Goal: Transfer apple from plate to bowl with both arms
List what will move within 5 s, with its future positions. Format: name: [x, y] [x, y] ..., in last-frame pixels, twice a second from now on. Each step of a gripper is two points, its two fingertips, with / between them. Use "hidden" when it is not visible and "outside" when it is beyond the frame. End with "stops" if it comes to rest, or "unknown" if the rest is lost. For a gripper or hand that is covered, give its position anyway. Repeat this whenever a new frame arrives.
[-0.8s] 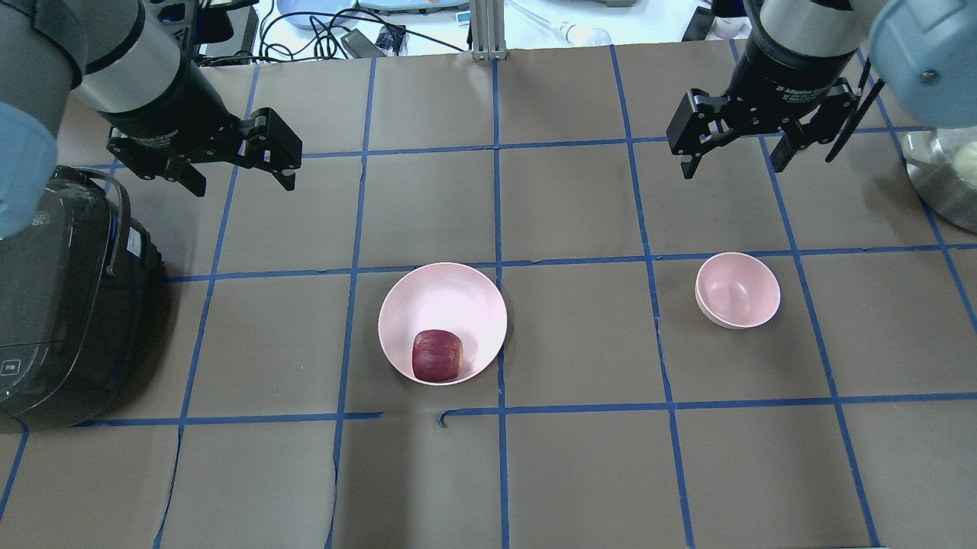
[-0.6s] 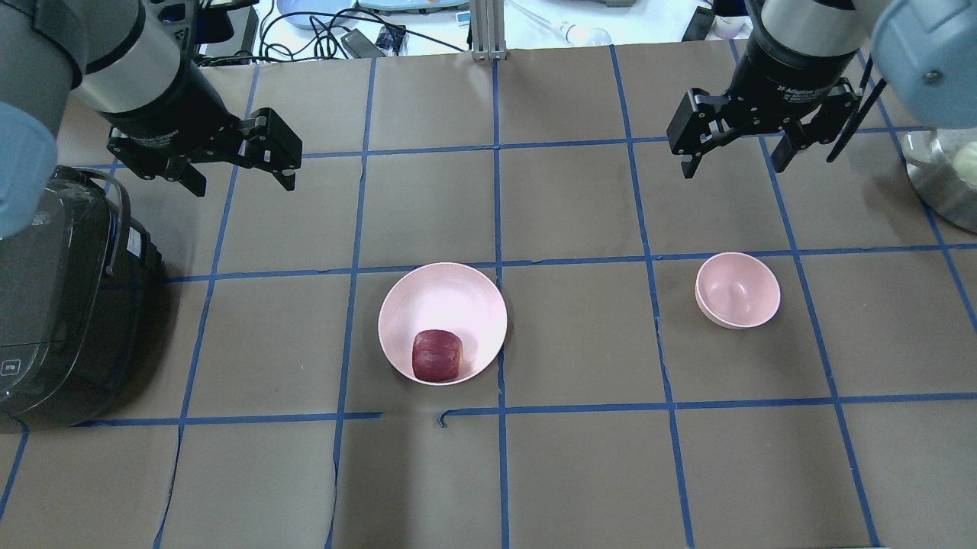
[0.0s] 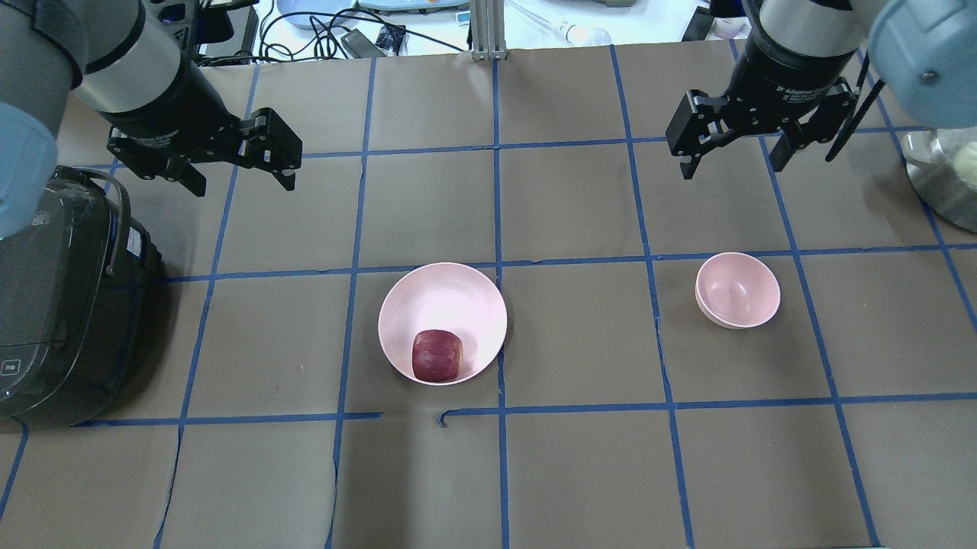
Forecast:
red apple: [437, 355] [437, 355] [437, 355] [437, 355] [437, 355] [437, 355] [437, 355] [437, 355] [437, 355] [438, 349] [437, 328]
robot's left gripper: [207, 189]/[289, 183] [208, 188]/[290, 182] [208, 187]/[289, 182] [204, 185]/[286, 179] [203, 185]/[285, 179] [263, 203]/[340, 200] [358, 260]/[429, 254] [395, 332]/[457, 327] [405, 351]/[464, 347] [413, 354]/[462, 351] [420, 320]/[465, 317]
robot's right gripper: [689, 172]/[770, 166] [688, 174]/[768, 167] [689, 175]/[769, 168] [688, 175]/[769, 169] [693, 173]/[773, 167] [751, 180]/[829, 180] [776, 232]/[841, 225] [767, 291]/[825, 290] [757, 298]/[811, 304] [758, 307]/[789, 312] [766, 294]/[769, 294]

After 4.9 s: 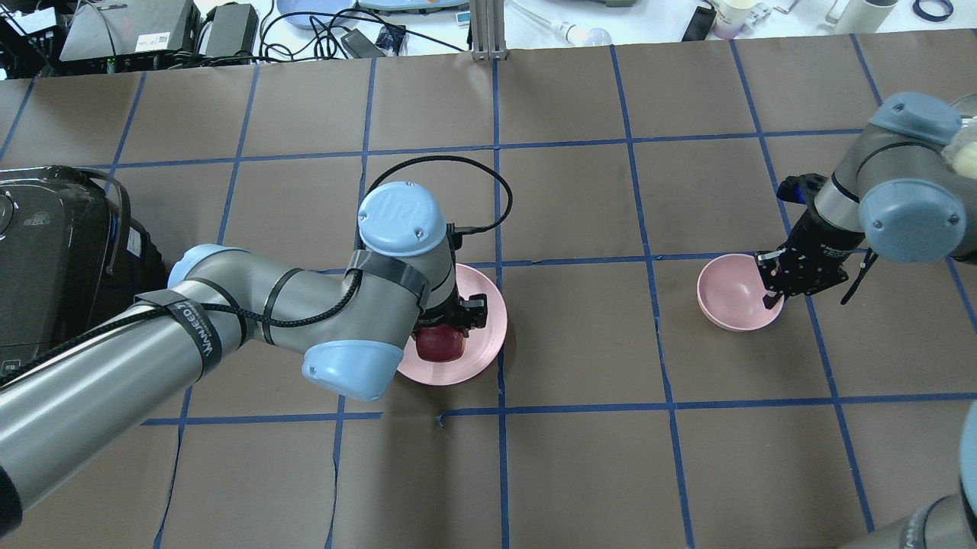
red apple: [440, 337] [429, 299] [418, 262] [422, 255] [462, 259] [524, 272] [575, 297] hidden hidden hidden [580, 303]
small pink bowl: [740, 293] [684, 283] [628, 274] [597, 293] [589, 304] [588, 305] [589, 306] [584, 297] [576, 281] [575, 286] [580, 305]
robot's left gripper: [419, 336]/[463, 333] [411, 271]/[459, 266] [393, 250]/[442, 245] [397, 252]/[445, 246] [435, 260]/[482, 245] [500, 275]/[542, 252] [563, 302]/[600, 275] [569, 318]/[606, 293] [561, 317]/[611, 287] [524, 281]/[584, 252] [448, 243]/[520, 224]
robot's right gripper: [768, 302]/[772, 303] [731, 265]/[734, 266] [659, 275]/[662, 275] [626, 305]/[629, 305] [616, 312]/[629, 314] [636, 267]/[691, 271] [714, 218]/[776, 226] [737, 196]/[804, 205] [739, 185]/[807, 194] [713, 180]/[787, 182] [715, 176]/[793, 177]

